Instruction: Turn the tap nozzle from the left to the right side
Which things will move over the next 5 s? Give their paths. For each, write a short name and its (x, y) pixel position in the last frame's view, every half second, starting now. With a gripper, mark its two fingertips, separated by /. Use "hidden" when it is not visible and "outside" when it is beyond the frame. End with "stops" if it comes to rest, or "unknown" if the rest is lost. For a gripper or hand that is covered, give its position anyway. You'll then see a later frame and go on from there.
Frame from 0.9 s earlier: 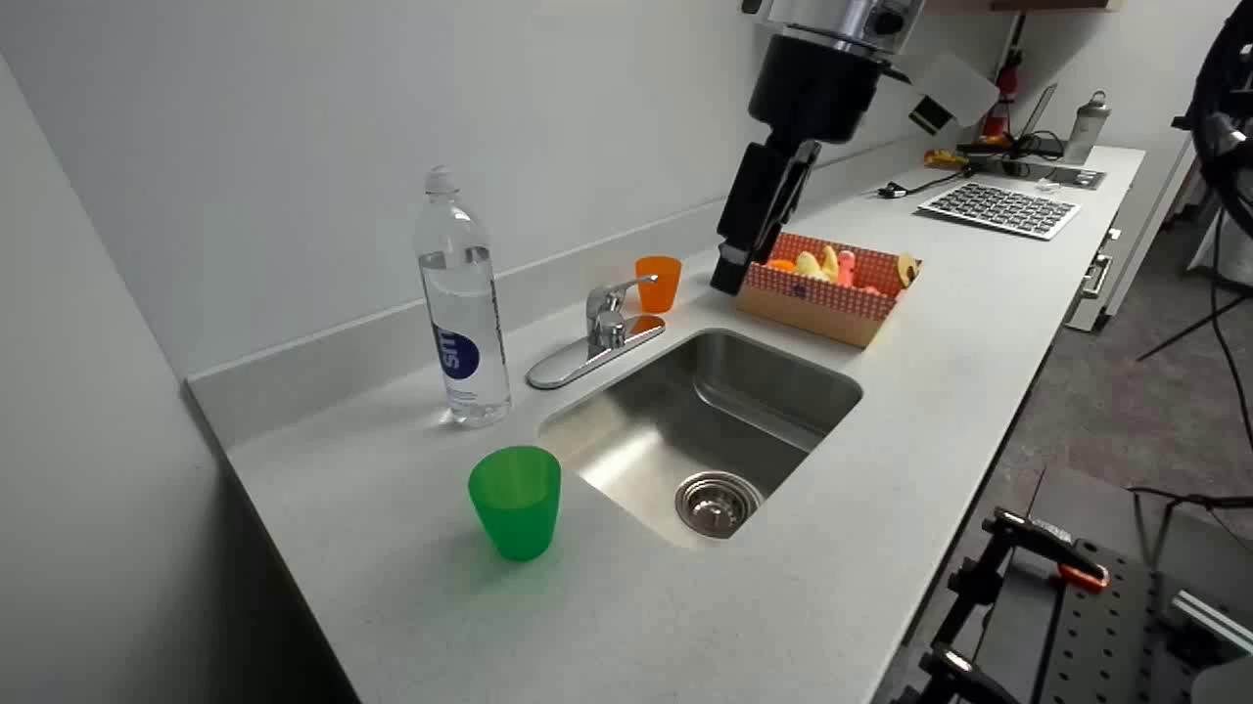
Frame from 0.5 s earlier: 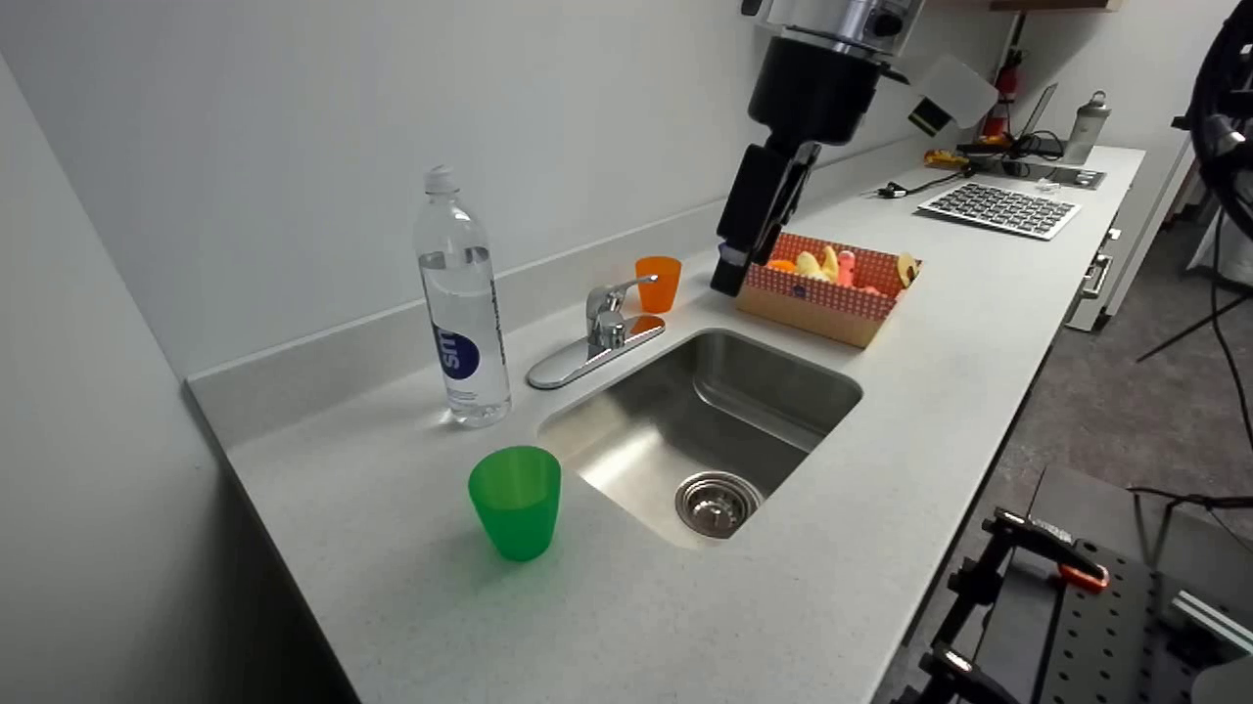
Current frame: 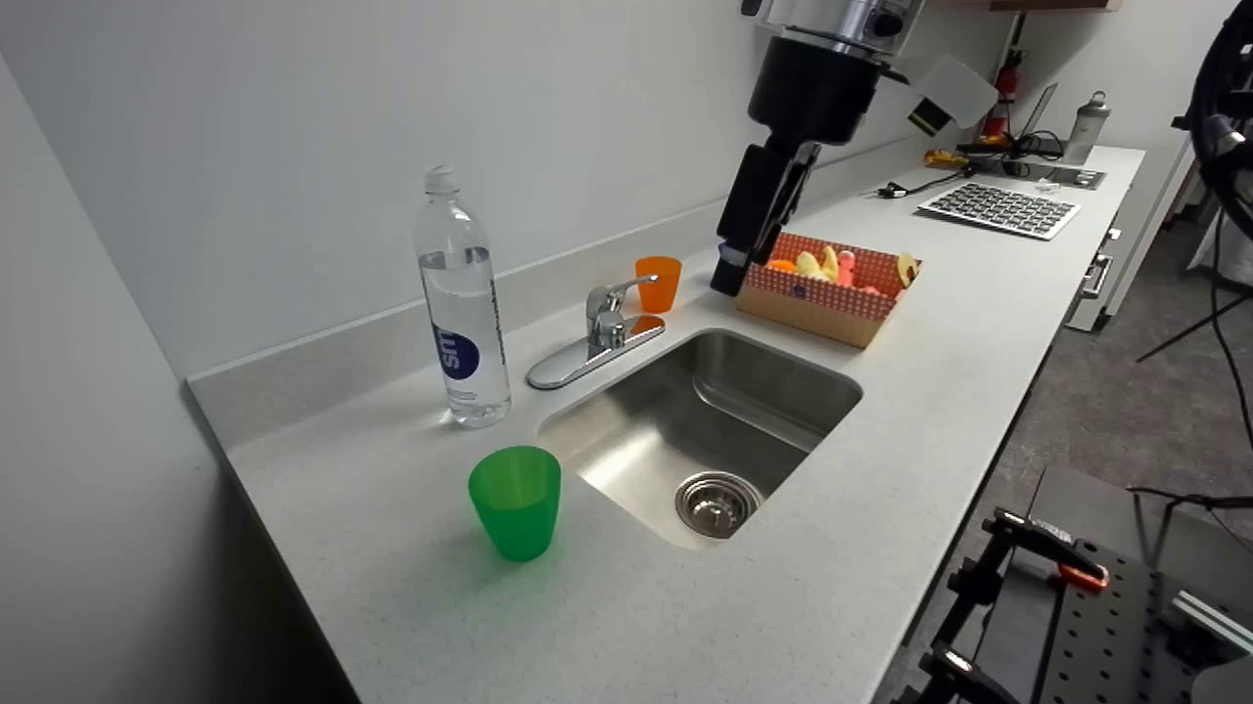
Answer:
gripper: (753, 262)/(725, 290) (753, 262)/(725, 291) (746, 267)/(717, 296) (694, 265)/(659, 294) (636, 262)/(595, 288) (623, 236)/(579, 254) (626, 231)/(572, 244) (622, 279)/(552, 288) (594, 307)/(514, 308) (568, 341)/(499, 346) (546, 358)/(525, 362)

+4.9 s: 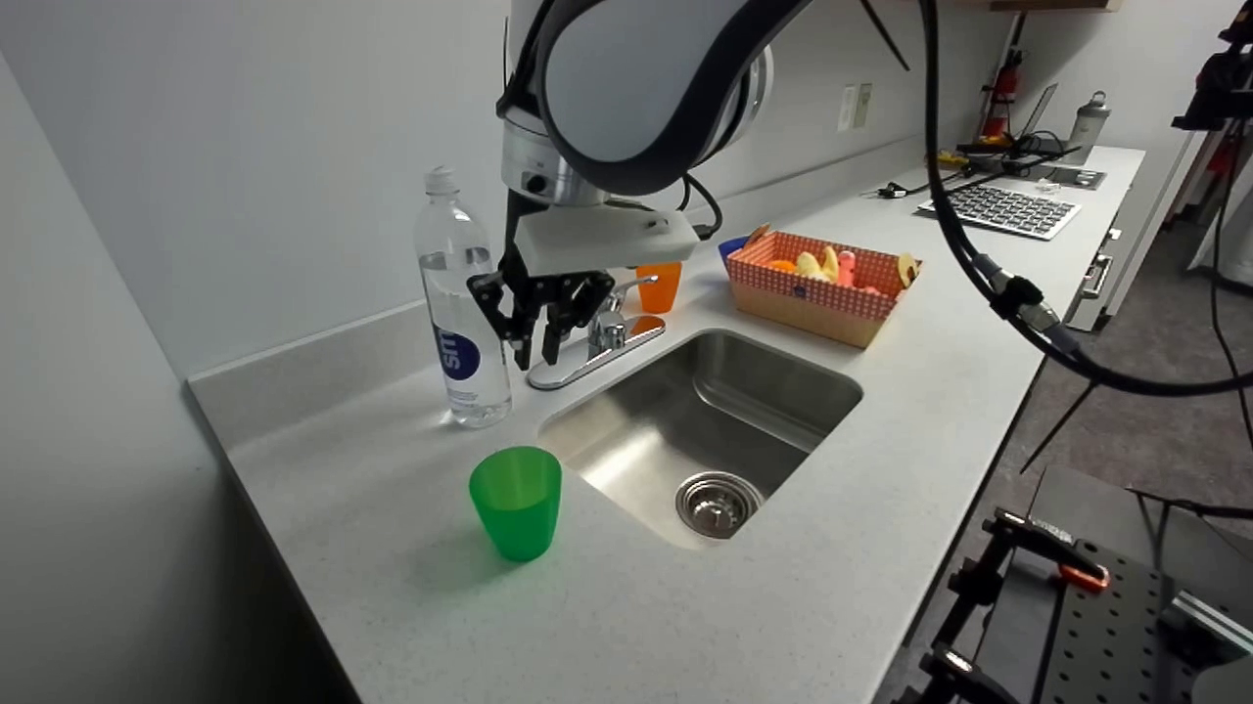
chrome tap nozzle: (611, 329) (611, 329) (611, 329) (622, 329) (646, 322) (650, 321) (650, 321) (650, 321) (652, 321) (662, 314) (674, 307)
gripper: (548, 358)/(521, 363) (551, 349)/(550, 349) (583, 337)/(582, 337) (598, 326)/(597, 326) (656, 300)/(656, 300) (683, 298)/(683, 298) (644, 282)/(644, 282) (637, 308)/(636, 308) (650, 333)/(650, 333) (670, 328)/(670, 328) (679, 318)/(679, 319)

